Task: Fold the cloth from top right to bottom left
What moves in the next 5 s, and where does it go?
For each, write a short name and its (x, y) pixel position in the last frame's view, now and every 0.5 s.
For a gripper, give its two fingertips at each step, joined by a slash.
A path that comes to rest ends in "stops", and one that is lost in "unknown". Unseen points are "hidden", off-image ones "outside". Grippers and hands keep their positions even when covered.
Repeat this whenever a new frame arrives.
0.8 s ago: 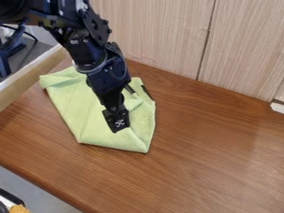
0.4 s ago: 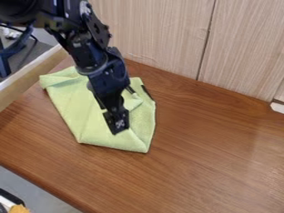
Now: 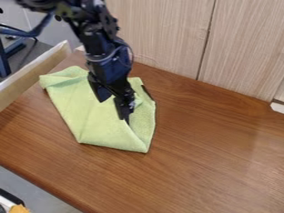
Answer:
light green cloth: (104, 108) (104, 108) (104, 108) (105, 108) (106, 107) (107, 107) (104, 109) (102, 109) (93, 117) (82, 124) (75, 124)
black robot gripper: (100, 102)/(122, 118) (104, 97)/(128, 110) (107, 92)/(133, 101) (113, 92)/(139, 98) (123, 95)/(140, 98) (130, 97)/(139, 97) (126, 95)/(133, 95) (116, 85)/(123, 85) (88, 87)/(94, 88) (54, 109)/(60, 111) (42, 128)/(48, 130)

